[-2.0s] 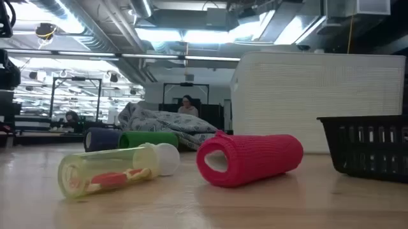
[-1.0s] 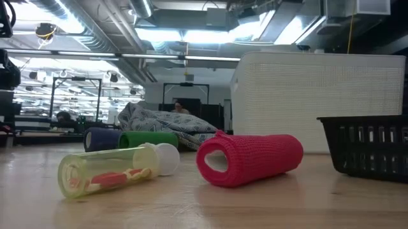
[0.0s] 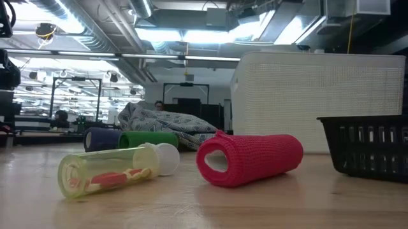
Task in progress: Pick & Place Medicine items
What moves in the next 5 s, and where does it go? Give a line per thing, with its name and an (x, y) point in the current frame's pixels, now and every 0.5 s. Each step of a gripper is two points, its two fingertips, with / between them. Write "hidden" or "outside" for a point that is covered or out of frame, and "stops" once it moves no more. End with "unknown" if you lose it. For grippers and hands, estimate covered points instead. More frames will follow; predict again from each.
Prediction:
navy blue bandage roll: (107, 141) (107, 141) (107, 141) (107, 141) (107, 141) (107, 141) (107, 141) (108, 141) (125, 122) (179, 82) (253, 51)
green bandage roll: (149, 142) (149, 142) (149, 142) (149, 142) (149, 142) (149, 142) (149, 142) (149, 142) (152, 143) (157, 144) (159, 144)
left gripper: outside (81, 26)/(84, 24) (82, 29)/(85, 26) (75, 14)/(78, 11) (78, 2)/(83, 0) (94, 42)/(100, 41) (113, 109)/(117, 108) (107, 137)/(114, 137) (117, 128)/(125, 129) (168, 91)/(176, 90) (242, 64)/(249, 61)

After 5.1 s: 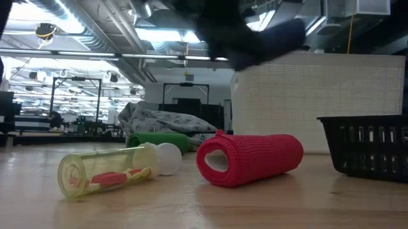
navy blue bandage roll: (268, 45) (356, 69) (376, 64) (355, 113) (363, 122) (366, 123) (366, 123) (366, 123) (366, 123) (366, 123) (380, 121)
red bandage roll: (249, 160) (249, 160) (249, 160) (249, 160) (249, 160) (249, 160) (249, 160) (249, 160) (249, 160) (254, 158) (291, 82)
black plastic basket: (368, 148) (368, 148) (368, 148) (366, 148) (366, 148) (366, 148) (366, 148) (366, 148) (366, 148) (366, 148) (375, 142)
left gripper: (256, 59)/(264, 55) (341, 91)/(351, 89) (366, 80)/(377, 76) (352, 88)/(373, 72) (348, 78)/(369, 60) (304, 88)/(317, 74) (269, 119)/(289, 105) (256, 126)/(291, 112) (242, 143)/(293, 149) (263, 159)/(306, 164) (301, 86)/(329, 89)

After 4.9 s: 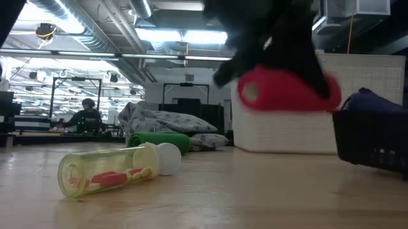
red bandage roll: (289, 90) (302, 48) (361, 62) hidden hidden hidden hidden hidden hidden hidden hidden
green bandage roll: (159, 144) (159, 144) (159, 144) (159, 144) (159, 144) (159, 144) (159, 144) (159, 144) (161, 144) (179, 134) (236, 85)
left gripper: (298, 95)/(328, 99) (312, 49)/(334, 50) (373, 58)/(392, 53) (343, 66)/(363, 61) (313, 75)/(334, 69) (263, 88)/(283, 84) (186, 108)/(199, 111) (165, 118)/(179, 121) (141, 137)/(158, 140) (167, 138)/(183, 139) (226, 91)/(243, 86)

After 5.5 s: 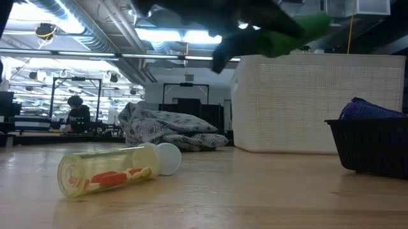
green bandage roll: (293, 36) (339, 59) (369, 79) (376, 93) (382, 101) (383, 103) (351, 127) (310, 145) (304, 146) (317, 145) (330, 144)
left gripper: (286, 43)/(303, 33) (334, 69)/(351, 61) (365, 90)/(383, 84) (371, 105)/(394, 101) (371, 109)/(404, 94) (365, 98)/(398, 76) (337, 73)/(365, 53) (298, 78)/(322, 68) (288, 102)/(307, 99) (297, 122)/(310, 120) (306, 142)/(313, 142)

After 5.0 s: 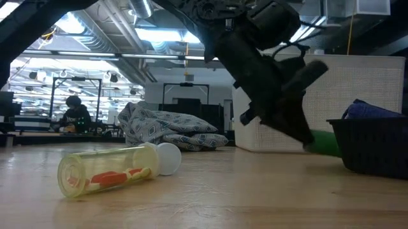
green bandage roll: (330, 144) (333, 148) (334, 150) (338, 151) (339, 151) (341, 150) (335, 129) (354, 102) (373, 81) stops
left gripper: (306, 142)/(313, 142) (311, 125)/(323, 122) (310, 113)/(332, 110) (320, 132)/(342, 130) (325, 151)/(344, 149) (329, 152)/(341, 153) (317, 131)/(326, 132) (327, 105)/(338, 104) (342, 86)/(355, 83) (342, 87)/(355, 84) (337, 91)/(348, 88)

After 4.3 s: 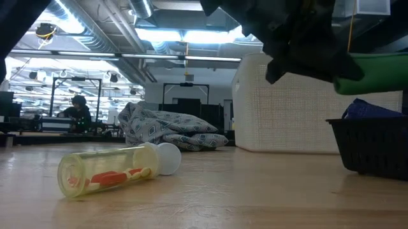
green bandage roll: (377, 74) (368, 88) (378, 72) (387, 72) (391, 85) (391, 94) (390, 99) stops
left gripper: (349, 81)/(363, 78) (332, 96)/(342, 94) (345, 83)/(356, 80) (360, 84)/(371, 80) (365, 97)/(375, 94) (355, 81)/(368, 72) (341, 42)/(356, 25) outside outside outside outside
right gripper: outside outside outside outside outside outside outside outside outside (207, 25)/(205, 7) (203, 42)/(202, 10)

